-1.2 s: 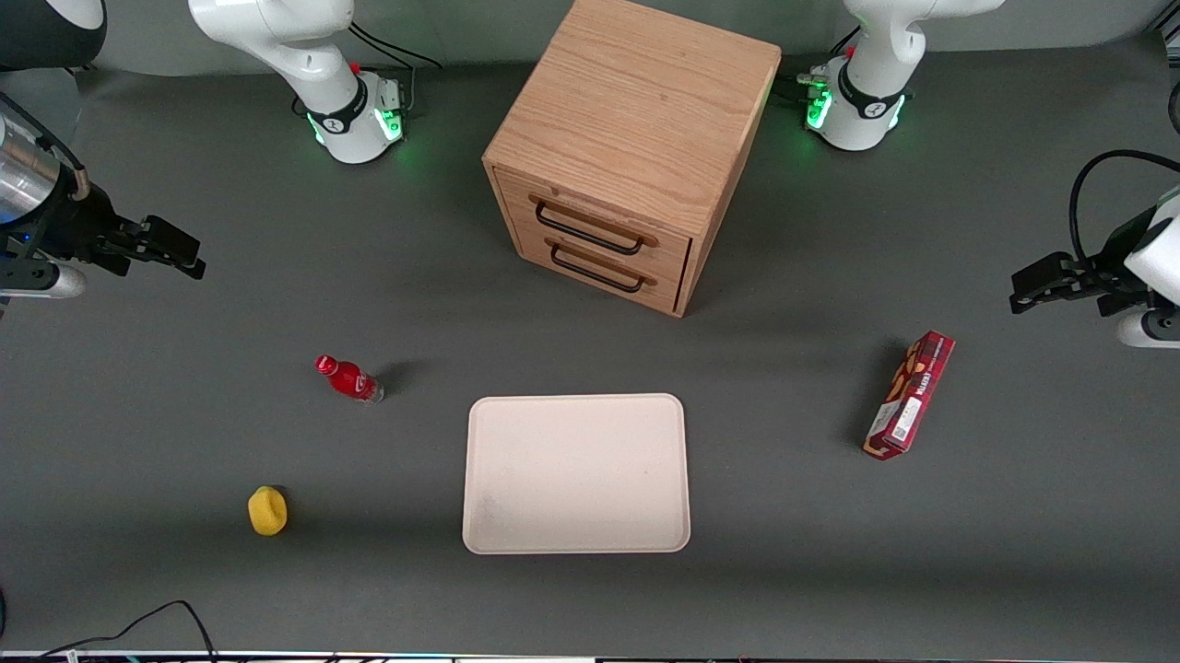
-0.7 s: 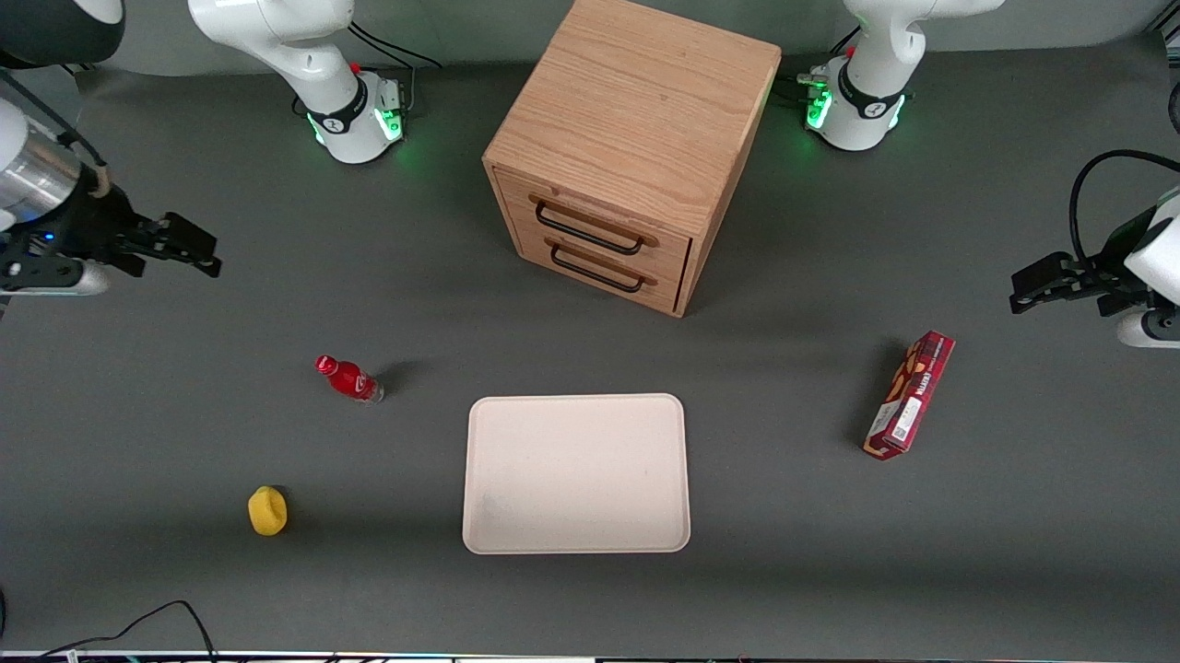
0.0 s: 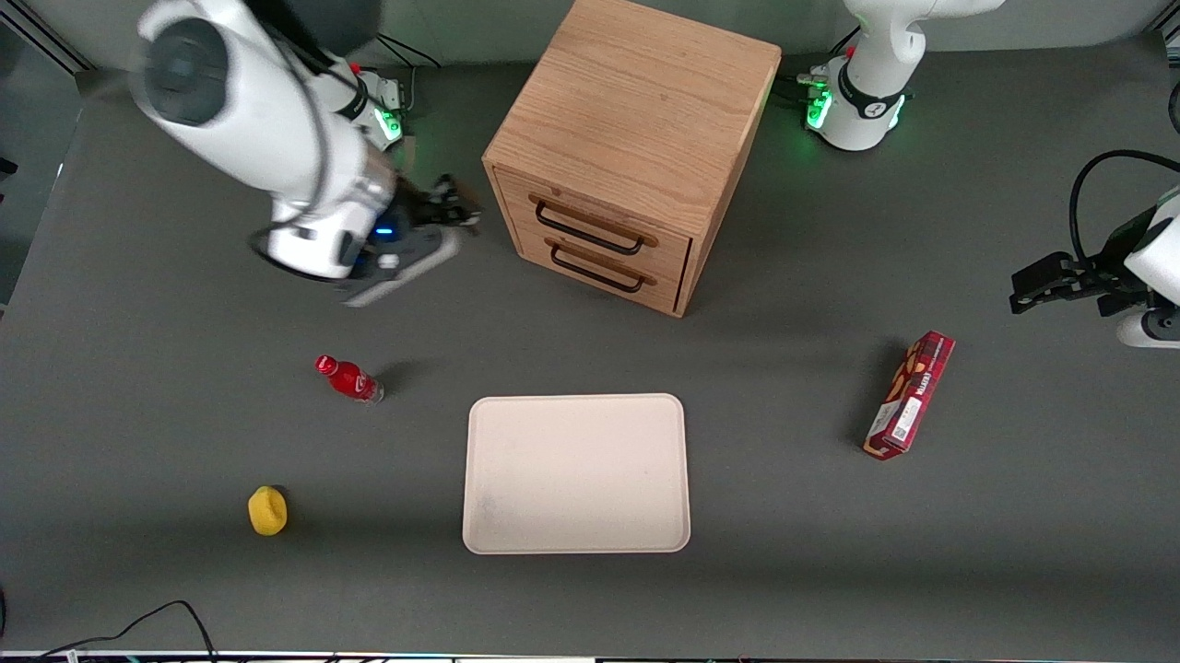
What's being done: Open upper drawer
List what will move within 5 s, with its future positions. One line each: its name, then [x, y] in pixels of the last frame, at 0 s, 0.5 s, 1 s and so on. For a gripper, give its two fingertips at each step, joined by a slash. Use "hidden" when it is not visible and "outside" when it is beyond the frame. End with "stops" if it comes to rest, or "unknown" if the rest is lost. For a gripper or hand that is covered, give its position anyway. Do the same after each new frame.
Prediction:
wooden upper drawer with black handle: [621, 160] [621, 160] [621, 160] [621, 160] [621, 160] [621, 160] [615, 172] [605, 194] [590, 226] [575, 256] [562, 283]
gripper: [417, 266]/[477, 231] [533, 291]/[567, 237] [562, 284]/[590, 230] [563, 289]/[591, 237] [567, 284]/[593, 232] [567, 285]/[591, 232] [568, 292]/[590, 239] [536, 332]/[558, 278] [505, 362]/[531, 309] [478, 393]/[510, 341] [453, 421]/[490, 369]

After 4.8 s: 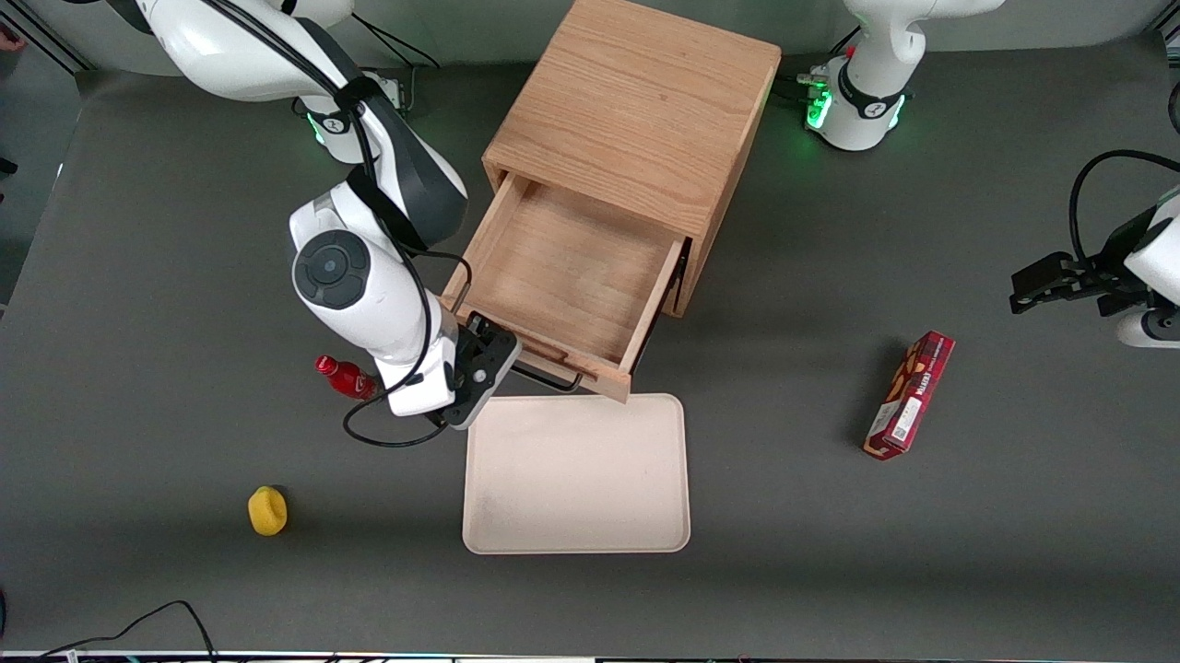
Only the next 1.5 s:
gripper: [462, 411]/[497, 360] [444, 427]/[483, 376] [426, 430]/[473, 382] [214, 345]/[278, 331]

